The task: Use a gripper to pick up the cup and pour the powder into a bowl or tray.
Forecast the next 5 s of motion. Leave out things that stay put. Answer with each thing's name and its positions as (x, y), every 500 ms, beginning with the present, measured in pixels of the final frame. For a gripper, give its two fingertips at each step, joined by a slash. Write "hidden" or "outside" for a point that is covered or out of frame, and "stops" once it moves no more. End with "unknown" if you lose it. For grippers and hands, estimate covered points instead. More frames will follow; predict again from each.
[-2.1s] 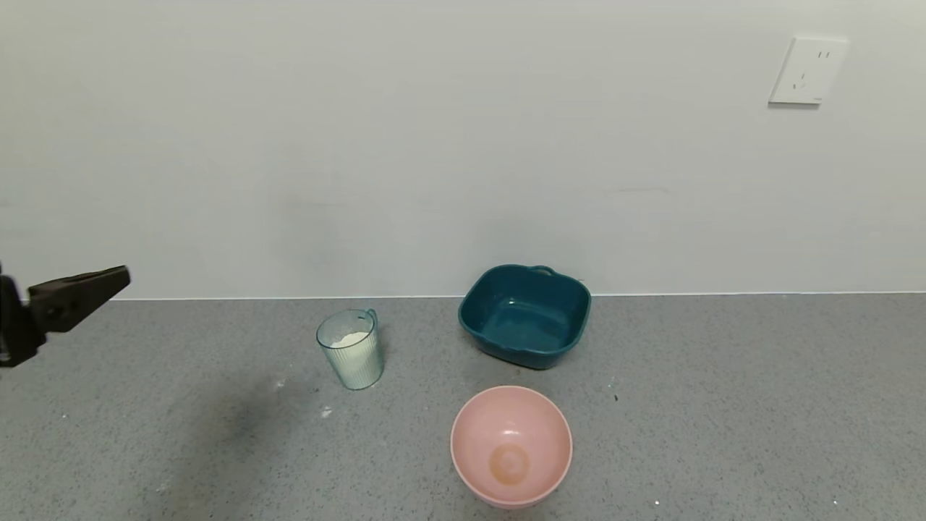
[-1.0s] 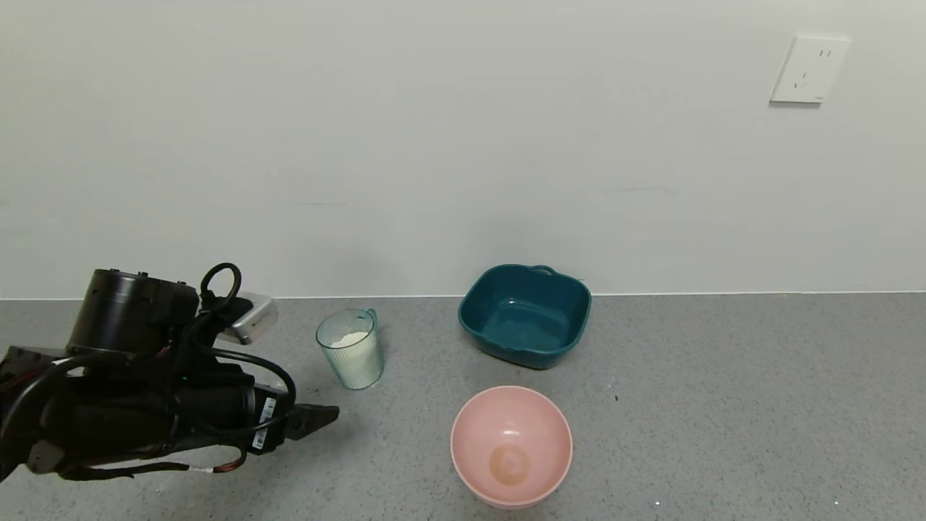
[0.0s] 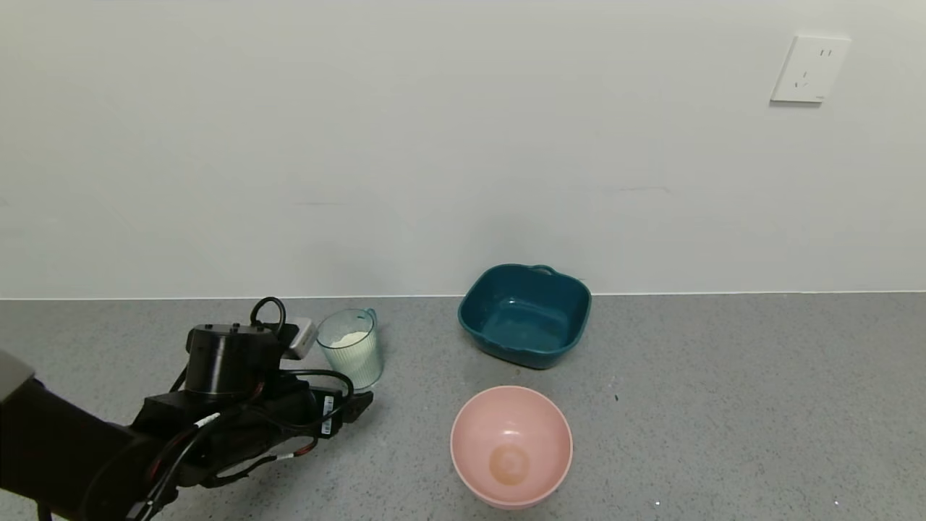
clear ribbed cup with handle: (352, 349) (352, 349) (352, 349) (352, 349) (352, 349) (352, 349) (352, 349) (352, 349) (351, 348) (348, 342) (344, 298)
robot's left gripper: (301, 386)/(364, 394) (312, 385)/(373, 392) (321, 372)/(380, 377) (323, 369)/(381, 371) (323, 356)/(380, 356) (326, 351)/(383, 350) (330, 349)/(386, 348) (332, 351)/(384, 350) (336, 351)/(379, 350) (332, 345)/(375, 345) (320, 327)/(367, 328)

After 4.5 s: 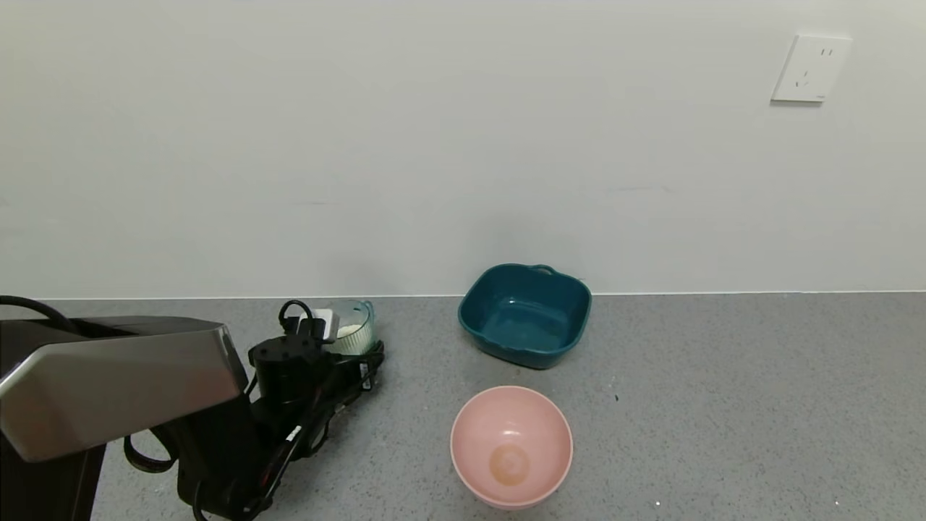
clear ribbed cup with handle: (347, 342) (344, 295) (340, 247) (376, 257) (412, 267) (434, 286) (446, 310) (458, 333) (470, 351) (469, 357) (468, 359)
robot's left gripper: (332, 345)/(375, 344) (319, 324)/(366, 324) (314, 257)/(366, 261) (347, 231)/(396, 253) (381, 246)/(419, 282) (410, 268)/(438, 312) (432, 292)/(449, 342) (440, 304)/(450, 356) (457, 318)/(458, 371) (455, 325)/(450, 378) (452, 319)/(445, 371)

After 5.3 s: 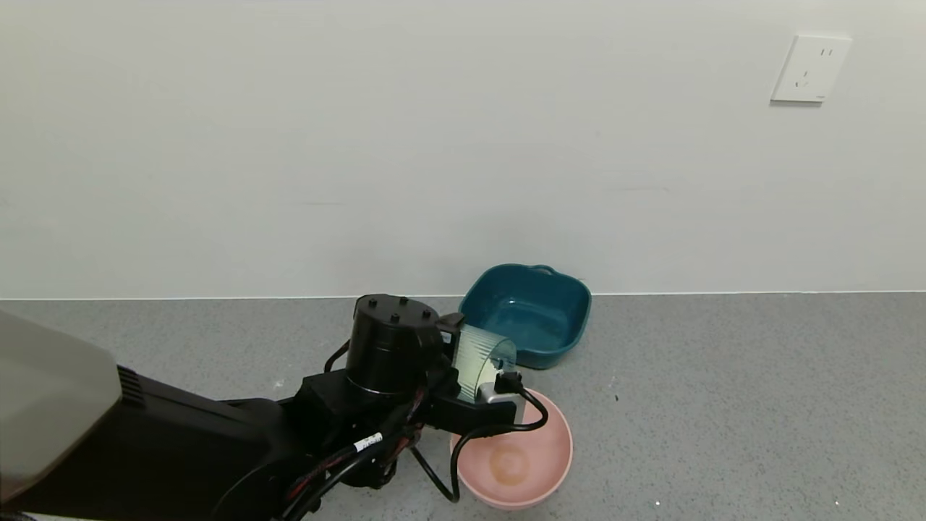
clear ribbed cup with handle: (472, 360) (470, 364) (474, 365) (477, 365) (481, 375) (479, 383) stops
robot's left gripper: (455, 318)/(447, 370) (457, 320)/(446, 371) (460, 324)/(446, 374) (470, 324)/(452, 372) (480, 329)/(459, 376) (479, 340)/(454, 385) (483, 336)/(454, 377) (483, 339)/(454, 380) stops

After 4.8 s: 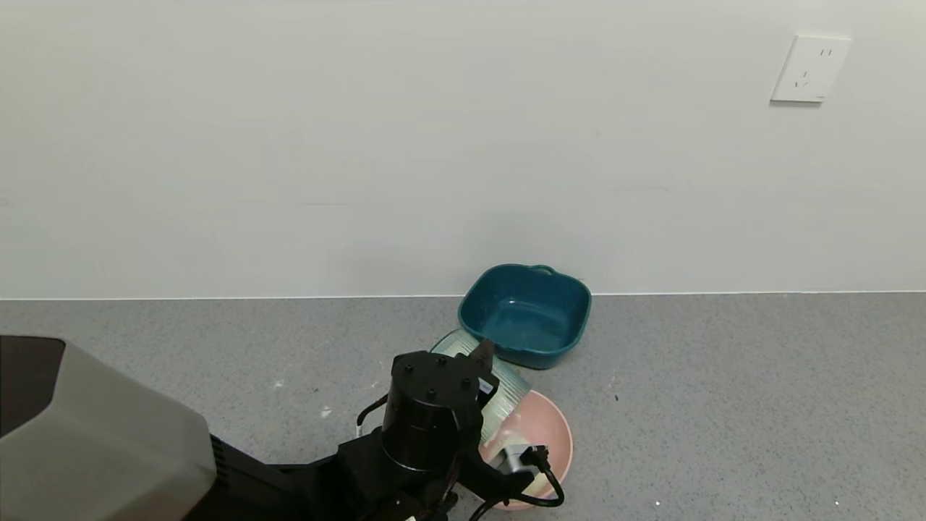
clear ribbed cup with handle: (479, 385) (479, 380) (478, 376) (471, 369) (449, 355) (403, 339) (357, 324) (325, 309) (315, 303) (317, 309) (326, 307)
robot's left gripper: (481, 343)/(451, 383) (481, 340)/(453, 382) (474, 332)/(460, 380) (457, 334)/(470, 386) (420, 328)/(456, 375) (384, 310)/(432, 350) (339, 311)/(385, 340) (314, 296)/(358, 314) (308, 305)/(350, 315) (306, 313)/(345, 320) (315, 307)/(353, 313)

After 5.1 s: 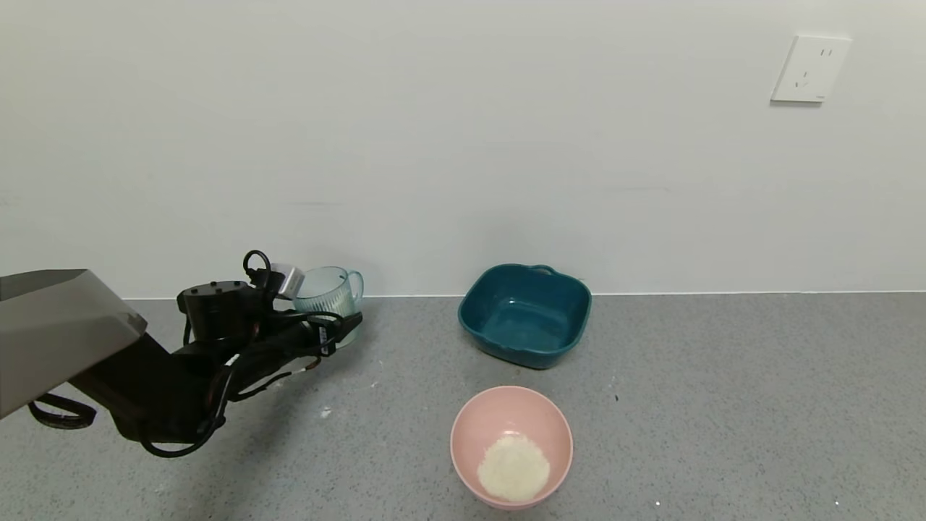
clear ribbed cup with handle: (328, 307) (334, 320) (335, 325) stops
robot's left gripper: (317, 309)/(354, 315) (323, 321)/(359, 327) (325, 328)/(360, 333) (321, 330)/(364, 336) (316, 333)/(362, 340) (279, 324)/(334, 336) (205, 285)/(279, 300) (87, 290)/(190, 311) outside/(32, 447) outside outside

